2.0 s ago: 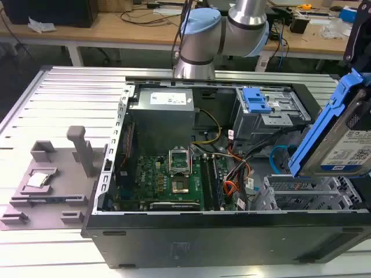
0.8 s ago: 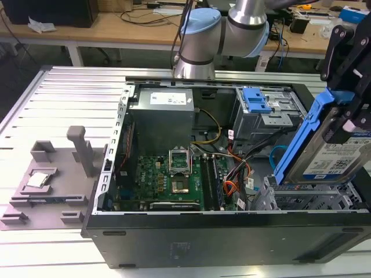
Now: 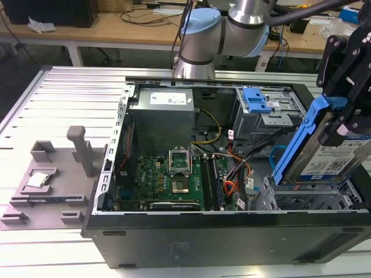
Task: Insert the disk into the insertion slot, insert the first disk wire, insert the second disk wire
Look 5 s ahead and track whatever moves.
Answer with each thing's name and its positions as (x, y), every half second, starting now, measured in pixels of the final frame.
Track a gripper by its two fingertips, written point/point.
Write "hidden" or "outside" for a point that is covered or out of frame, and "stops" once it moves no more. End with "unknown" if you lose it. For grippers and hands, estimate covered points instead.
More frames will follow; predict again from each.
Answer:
hard disk in blue caddy: (332, 144) (328, 149) (326, 152) (323, 156) (319, 162) (317, 165) (315, 168) (313, 170) (312, 171) (306, 179) (291, 198)
gripper: (324, 122)/(334, 135) (320, 127)/(329, 140) (318, 131)/(327, 144) (316, 135)/(325, 148) (313, 140)/(321, 153) (310, 144)/(318, 157) (308, 147)/(316, 160) (306, 150)/(313, 163) (305, 152)/(312, 165) stops

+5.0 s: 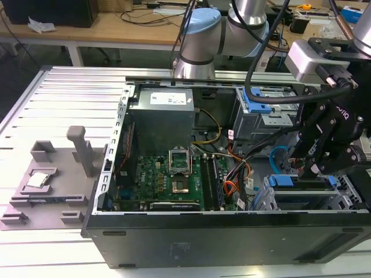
gripper: (304, 150)/(313, 167) (305, 152)/(312, 165) (308, 158)/(308, 158) (308, 158)/(308, 159) (309, 158)/(309, 159) (312, 159)/(312, 159) (310, 161)/(311, 162) stops

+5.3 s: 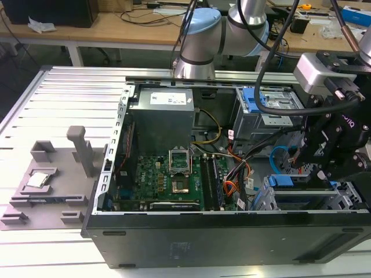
gripper: (310, 158)/(316, 168) (308, 153)/(319, 172) (310, 151)/(321, 169) (313, 147)/(324, 166) (314, 146)/(325, 164) (315, 144)/(326, 163) (315, 144)/(326, 163) (315, 141)/(326, 159) (315, 137)/(326, 154) (313, 134)/(324, 151) (313, 134)/(323, 151)

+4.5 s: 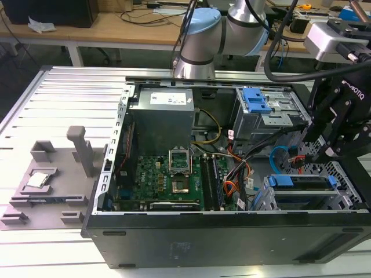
gripper: (313, 134)/(324, 151) (313, 134)/(323, 151) (311, 135)/(322, 152) (309, 136)/(319, 152) (308, 138)/(317, 155) (308, 142)/(316, 158) (309, 143)/(317, 159) (312, 149)/(314, 154) (312, 151)/(314, 154) (314, 151)/(315, 154) (315, 152)/(317, 155)

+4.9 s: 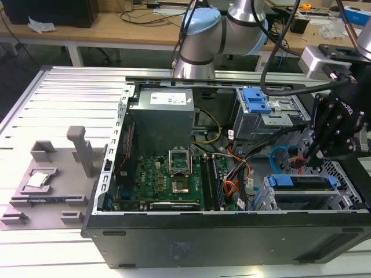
black power connector with red and orange wires: (308, 162) (311, 165) (313, 169) (314, 170) (314, 171) (314, 171) (314, 172) (313, 172) stops
gripper: (315, 152)/(316, 155) (317, 155)/(319, 158) (320, 160)/(322, 163) (320, 161)/(322, 164) (321, 162)/(323, 165) (321, 162)/(323, 165) (321, 163)/(323, 166) (320, 164)/(322, 167) (319, 164)/(321, 167) stops

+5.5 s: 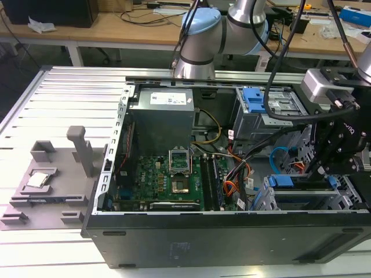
gripper: (316, 165)/(318, 168) (316, 166)/(318, 169) (316, 166)/(318, 169) (315, 165)/(319, 171) (317, 163)/(320, 169) (324, 153)/(328, 160) (328, 152)/(329, 152) stops

